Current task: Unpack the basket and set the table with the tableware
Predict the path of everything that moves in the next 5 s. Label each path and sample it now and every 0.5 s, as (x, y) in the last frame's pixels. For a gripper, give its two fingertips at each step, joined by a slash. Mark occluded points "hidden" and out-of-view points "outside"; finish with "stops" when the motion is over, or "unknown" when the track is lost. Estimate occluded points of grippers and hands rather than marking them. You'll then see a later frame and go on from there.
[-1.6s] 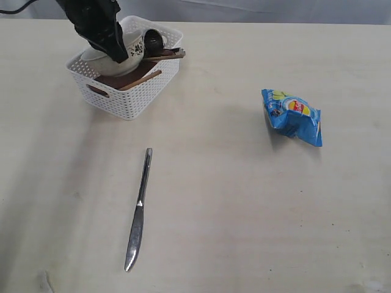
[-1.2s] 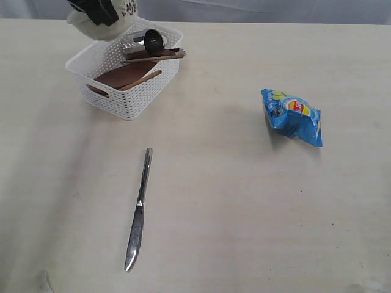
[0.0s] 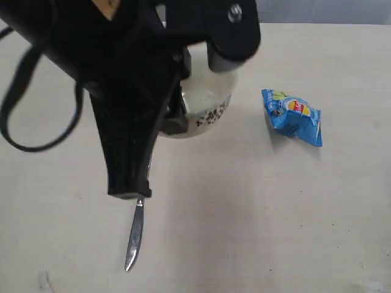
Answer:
white patterned bowl: (194, 95) (208, 120) (222, 145) (230, 168) (228, 188) (232, 198) hidden hidden hidden (233, 204) (233, 204)
robot's left gripper: (176, 121)/(176, 124) (219, 172)/(219, 175) (229, 187)/(229, 190) (228, 199)/(228, 202) (224, 232)/(224, 235) (229, 229)/(229, 232) (231, 234)/(231, 236) (232, 225)/(231, 246) (220, 220)/(219, 253) (228, 194)/(229, 247) (234, 161)/(236, 176)

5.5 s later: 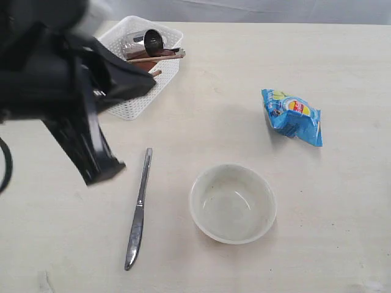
wooden chopstick: (137, 82) (137, 82) (137, 82) (137, 82) (137, 82) (137, 80) (135, 58) (155, 66) (180, 84) (205, 101) (215, 149)
wooden chopstick: (153, 59) (153, 59) (153, 59) (153, 59) (153, 59) (153, 59) (150, 61) (148, 62) (146, 64) (144, 65) hidden
robot's left gripper: (143, 80)/(143, 80) (63, 67)/(73, 94) (108, 77)/(120, 107) (134, 75)/(145, 103) (147, 71)/(157, 97) (154, 78)/(155, 82) (154, 62)/(156, 64) (144, 7)/(146, 10) outside (221, 43)/(224, 42) (239, 102)/(241, 101)

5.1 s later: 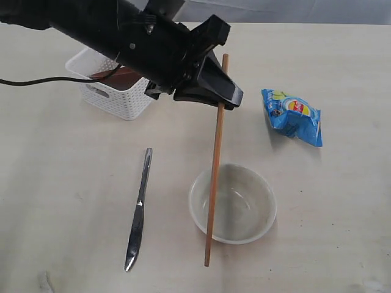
wooden chopstick: (216, 160) (210, 179) (212, 197) (213, 192) (215, 190) (219, 186) (218, 190) (213, 185) (212, 183) (218, 186) (231, 186)
robot's left gripper: (237, 106)/(240, 105) (219, 132)/(221, 131) (221, 148)/(223, 147) (221, 149)/(224, 148) (221, 148)/(223, 147) (227, 143)/(229, 142) (226, 148)/(228, 147) (221, 143)/(226, 141) (219, 140)/(224, 138) (225, 145)/(230, 143) (225, 144)/(230, 142)

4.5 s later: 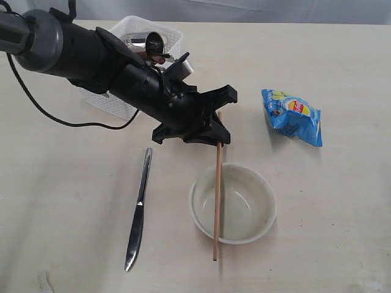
wooden chopstick: (218, 186) (231, 186) (242, 186) stops
robot's left gripper: (225, 145)/(230, 143) (225, 144)/(230, 142) (219, 148)/(231, 142) (220, 145)/(232, 140) (192, 68)/(193, 68) (136, 59)/(139, 63) (144, 70)/(141, 95) (147, 59)/(146, 83) (160, 60)/(159, 84) (163, 65)/(162, 82) (164, 66)/(163, 76)

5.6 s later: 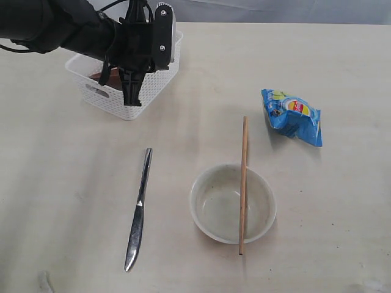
wooden chopstick: hidden hidden hidden hidden (139, 87) (197, 126) (215, 157) (203, 171) (205, 179) (209, 180) (220, 176)
robot's left gripper: (164, 65)/(164, 69) (164, 54)/(164, 57) (161, 8)/(162, 11) outside outside (220, 26)/(223, 24) (219, 81)/(221, 79) (204, 93)/(207, 93) (218, 105)/(221, 104) (220, 104)/(223, 103) (233, 96)/(236, 95)

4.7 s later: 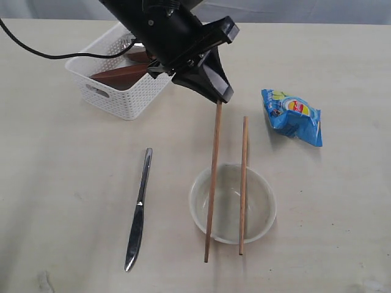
wooden chopstick: (213, 178) (224, 175) (224, 175) (225, 173) (226, 172) (227, 171) (232, 161) (237, 162) (237, 175) (231, 178) (231, 179)
robot's left gripper: (224, 102)/(227, 101) (233, 96)/(236, 95) (234, 96)/(236, 95) (234, 95)/(237, 95) (234, 95)/(237, 94) (225, 98)/(247, 91) outside outside outside stops
robot's right gripper: outside outside (324, 112)/(331, 117) (217, 138)/(247, 140) (217, 147)/(222, 147) (216, 146)/(219, 146) (218, 140)/(221, 141) (233, 141)/(236, 142) (230, 157)/(233, 158) (225, 166)/(228, 168) (226, 168)/(228, 169)

